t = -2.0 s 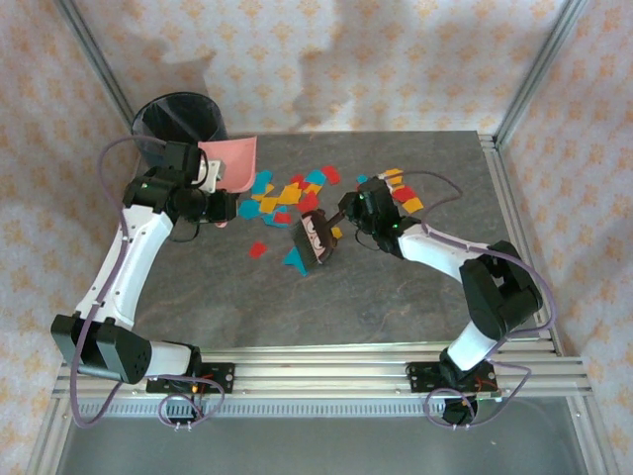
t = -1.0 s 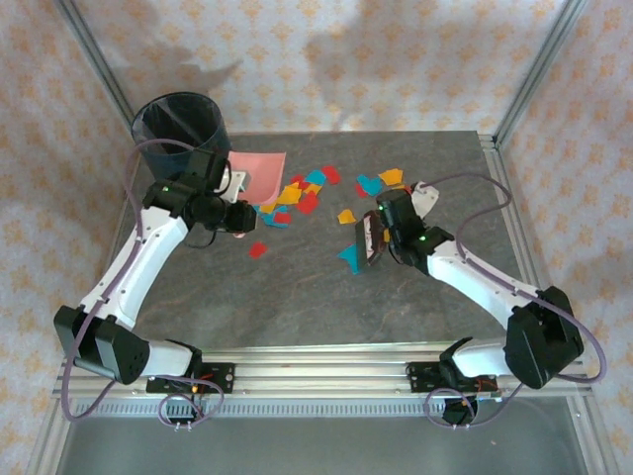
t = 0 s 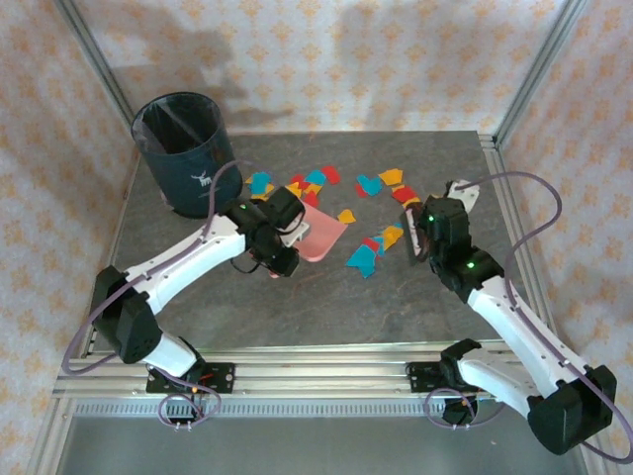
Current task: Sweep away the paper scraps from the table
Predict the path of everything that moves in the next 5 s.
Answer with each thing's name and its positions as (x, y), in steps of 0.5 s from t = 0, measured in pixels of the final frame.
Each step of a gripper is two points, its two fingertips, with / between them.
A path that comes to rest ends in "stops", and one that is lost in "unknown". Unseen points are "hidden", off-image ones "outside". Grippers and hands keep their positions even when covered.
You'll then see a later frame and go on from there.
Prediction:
pink dustpan: (312, 236) (331, 274) (335, 291) (336, 294) (344, 289) (349, 278) (352, 273) (349, 273) (343, 273) stops
brown hand brush: (417, 231) (437, 229) (428, 224) (419, 224) (405, 226) (390, 241) (385, 250) (401, 249) (431, 228) (440, 209) (426, 210)
blue paper scrap: (362, 259) (363, 259) (363, 259) (363, 259) (363, 261) (355, 275) (352, 279) (348, 281) (342, 280) stops
red paper scrap: (370, 245) (370, 245) (370, 245) (370, 245) (369, 245) (360, 256) (354, 268) (351, 272) (345, 271) stops
blue paper scrap: (382, 241) (382, 241) (382, 241) (382, 241) (379, 244) (365, 258) hidden (345, 271) (340, 270) stops
orange paper scrap: (392, 236) (392, 236) (392, 236) (392, 236) (385, 236) (368, 247) (358, 252) hidden hidden hidden hidden
orange paper scrap: (412, 205) (412, 205) (412, 205) hidden hidden hidden hidden hidden (412, 205) (409, 208) (401, 214)
robot's left gripper: (282, 265)/(289, 269) (298, 297)/(304, 302) (300, 309)/(305, 315) (303, 310)/(308, 316) (310, 307)/(315, 312) (317, 297)/(322, 301) (321, 292)/(326, 297) (318, 294)/(323, 299) (310, 292)/(315, 296) stops
robot's right gripper: (436, 199)/(445, 202) (442, 197)/(451, 198) (426, 195)/(435, 194) (418, 195)/(427, 194) (401, 199)/(410, 198) (387, 208)/(394, 206) (380, 218)/(387, 215) (401, 217)/(409, 216) (442, 199)/(451, 201) (449, 171)/(458, 173) (429, 166)/(437, 166)

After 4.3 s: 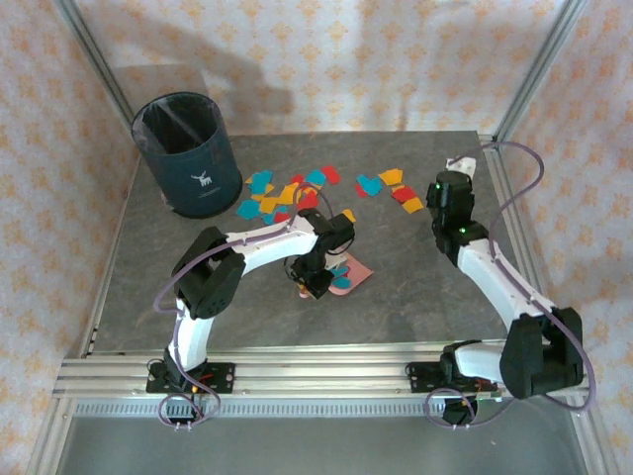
pink dustpan: (340, 272) (340, 273) (340, 274) (340, 273) (344, 268) (349, 263) (349, 259) (344, 256) (341, 234) (318, 195) (289, 153)
brown hand brush: (446, 208) (432, 210) (418, 211) (405, 215) (396, 228) (387, 240) (386, 247) (397, 246) (404, 246) (401, 248) (397, 251)
blue paper scrap: (339, 279) (339, 280) (339, 280) (339, 280) (344, 276) (348, 272) (349, 268) (345, 266) (343, 244) (322, 206) (298, 165)
red paper scrap: (342, 271) (342, 272) (342, 273) (342, 273) (345, 270) (347, 267) (347, 264) (343, 262) (339, 241) (318, 203) (293, 163)
blue paper scrap: (337, 269) (337, 270) (337, 271) (337, 270) (341, 265) (345, 260) (345, 257) (341, 255) (337, 233) (314, 196) (287, 155)
orange paper scrap: (412, 205) (404, 212) (396, 218) (387, 225) (376, 234) (365, 243) (358, 248) (355, 247) (352, 223) (328, 182) (300, 138)
robot's left gripper: (309, 291)/(315, 295) (308, 291)/(314, 296) (307, 293)/(313, 297) (308, 293)/(314, 298) (317, 285)/(323, 289) (320, 279)/(325, 284) (317, 281)/(322, 285) (313, 276)/(318, 281) (311, 258)/(316, 262) (298, 228)/(304, 232) (270, 190)/(277, 192)
robot's right gripper: (449, 181)/(457, 183) (438, 167)/(446, 168) (416, 173)/(424, 172) (392, 194)/(400, 191) (384, 202)/(392, 200) (376, 209)/(384, 207) (384, 215)/(392, 213) (401, 212)/(409, 211) (415, 213)/(424, 214) (411, 214)/(420, 215) (407, 217)/(415, 217)

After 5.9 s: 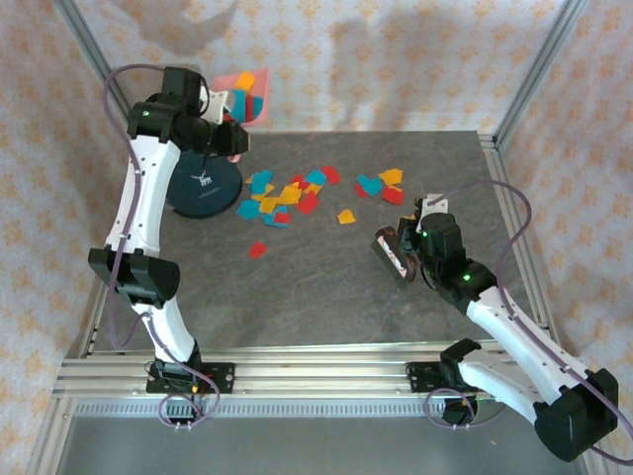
pink dustpan: (238, 102) (217, 88) (211, 86) (204, 82) (201, 80) (196, 81) (192, 81) (191, 82) (190, 83) (196, 101) (213, 147)
brown hand brush: (396, 253) (396, 254) (396, 256) (396, 257) (395, 259) (395, 259) (395, 260) (392, 257) (390, 253) (387, 238) (382, 204)
blue paper scrap: (253, 106) (226, 90) (216, 87) (207, 83) (199, 81) hidden hidden hidden hidden hidden hidden
red paper scrap: (247, 107) (223, 92) (213, 89) (205, 86) (200, 87) (197, 93) (192, 92) hidden hidden hidden hidden
blue paper scrap: (237, 104) (213, 96) (206, 95) (199, 94) (193, 95) hidden hidden hidden hidden hidden hidden
orange paper scrap: (245, 81) (211, 72) (198, 78) (190, 85) (188, 90) hidden hidden hidden hidden hidden hidden
robot's left gripper: (239, 147)/(246, 146) (228, 131)/(234, 128) (227, 126)/(231, 121) (225, 119)/(227, 113) (226, 112)/(226, 106) (224, 109)/(222, 102) (221, 103)/(217, 97) (216, 96)/(211, 90) (217, 101)/(213, 94) (217, 137)/(220, 131) (228, 200)/(235, 198)
robot's right gripper: (406, 219)/(414, 219) (406, 220)/(414, 220) (406, 221)/(414, 222) (406, 222)/(414, 222) (405, 223)/(413, 224) (405, 224)/(413, 224) (405, 224)/(413, 224) (405, 224)/(413, 225) (405, 224)/(413, 224) (413, 203)/(420, 206) (419, 161)/(424, 166)

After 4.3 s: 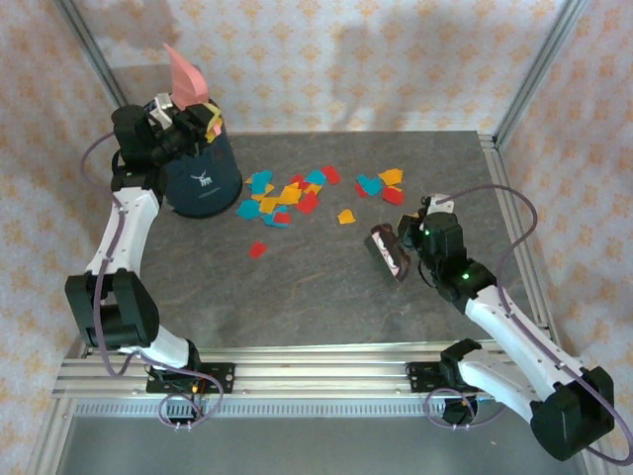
pink dustpan: (189, 83) (206, 129) (223, 174) (230, 185) (233, 187) (241, 197) (248, 201) (253, 205) (253, 210) (254, 212) (261, 216)
brown hand brush: (389, 251) (384, 218) (380, 184) (387, 172) (393, 188) (389, 209) (385, 230) (387, 236) (365, 240) (349, 250) (360, 246)
small orange paper scrap: (346, 217) (346, 217) (346, 217) (346, 217) (346, 217) (345, 217) (343, 237) (347, 256) (347, 260) hidden hidden
red paper scrap: (393, 196) (393, 196) (393, 196) (393, 196) (393, 202) (390, 223) (389, 244) (397, 256) stops
large orange paper scrap: (391, 177) (391, 177) (391, 177) (391, 177) hidden hidden hidden hidden (387, 236) stops
blue paper scrap: (369, 184) hidden hidden (369, 184) (370, 189) (365, 210) (361, 235) (366, 252) (374, 258) stops
small red paper scrap: (361, 190) hidden hidden (361, 190) (362, 196) (359, 217) (356, 243) (363, 262) (368, 267) stops
robot's left gripper: (218, 117)/(217, 111) (228, 181)/(233, 177) (230, 225)/(237, 223) (233, 228)/(240, 226) (234, 231)/(241, 229) (242, 239)/(249, 238) (246, 243)/(252, 242) (250, 247)/(256, 246) (249, 251)/(256, 251) (250, 252)/(257, 252) (253, 254)/(260, 254)
robot's right gripper: (407, 217)/(415, 218) (417, 170)/(423, 174) (417, 159)/(421, 164) (430, 159)/(431, 166) (435, 182)/(436, 189) (435, 208)/(436, 215) (429, 222)/(431, 229) (426, 214)/(431, 220) (390, 202)/(397, 205) (359, 210)/(366, 212) (379, 204)/(387, 205)

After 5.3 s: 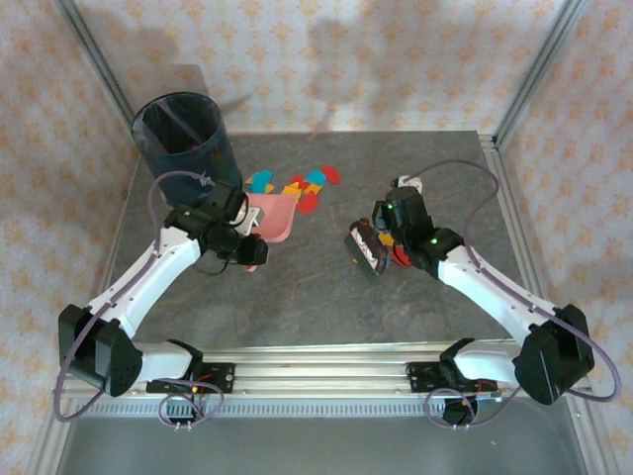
pink dustpan: (267, 221) (294, 236) (307, 252) (321, 268) (332, 280) (338, 277) (344, 274) (345, 269) (345, 264) (345, 260) (345, 258)
brown hand brush: (368, 244) (397, 235) (409, 241) (421, 247) (426, 253) (407, 255) (387, 258) (391, 245) (401, 229) (406, 217) (387, 223)
red paper scrap: (401, 256) (401, 256) (401, 256) (401, 256) (396, 256) (376, 256) (355, 255) (351, 252) (350, 247) (349, 243) (349, 240)
large orange paper scrap: (387, 237) (387, 236) (387, 235) (387, 234) (387, 234) (382, 234) (378, 234) (378, 233) (380, 232) (379, 233) (369, 240)
robot's left gripper: (257, 258)/(264, 258) (271, 269)/(277, 271) (289, 286)/(295, 290) (294, 297)/(299, 302) (300, 296)/(305, 301) (309, 291)/(313, 295) (311, 289)/(316, 294) (312, 284)/(316, 289) (311, 280)/(315, 284) (313, 276)/(317, 280) (313, 274)/(318, 279)
robot's right gripper: (381, 206)/(389, 207) (412, 199)/(421, 201) (454, 214)/(462, 216) (440, 222)/(449, 224) (420, 218)/(429, 219) (396, 215)/(405, 214) (383, 217)/(391, 216) (413, 213)/(422, 214) (431, 193)/(439, 195) (404, 182)/(412, 182) (380, 190)/(388, 188)

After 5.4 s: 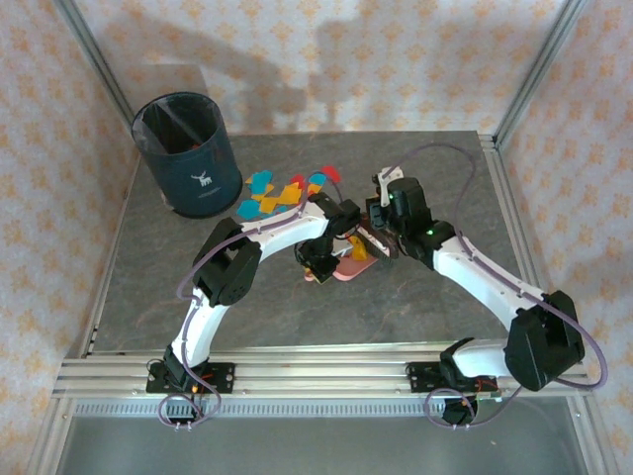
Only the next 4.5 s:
pink dustpan: (345, 258) (346, 260) (344, 262) (346, 264) (349, 253) (332, 204) (309, 145) (280, 112) (247, 97) (215, 81)
brown hand brush: (376, 237) (378, 243) (391, 244) (384, 249) (408, 245) (409, 247) (402, 252) (398, 254) stops
red paper scrap: hidden (345, 252) (344, 254) (345, 257) (348, 246) (331, 197) (308, 138) (278, 108) (245, 98) (211, 87)
large orange paper scrap: (357, 248) (356, 260) (355, 264) (357, 267) (360, 256) (344, 204) (322, 143) (292, 109) (256, 94) (221, 78)
small red paper scrap: hidden hidden hidden hidden hidden hidden (289, 106) (269, 103) (236, 99) (204, 94)
robot's left gripper: (314, 275)/(318, 280) (314, 277)/(319, 281) (311, 278)/(316, 282) (314, 280)/(319, 285) (316, 273)/(321, 278) (310, 237)/(316, 241) (290, 180)/(297, 183) (264, 150)/(271, 150) (249, 138)/(255, 135) (229, 123)/(233, 118)
robot's right gripper: (372, 200)/(380, 198) (377, 205)/(385, 204) (396, 203)/(404, 202) (383, 211)/(391, 210) (414, 209)/(422, 210) (426, 218)/(435, 220) (415, 219)/(423, 220) (408, 216)/(416, 218) stops

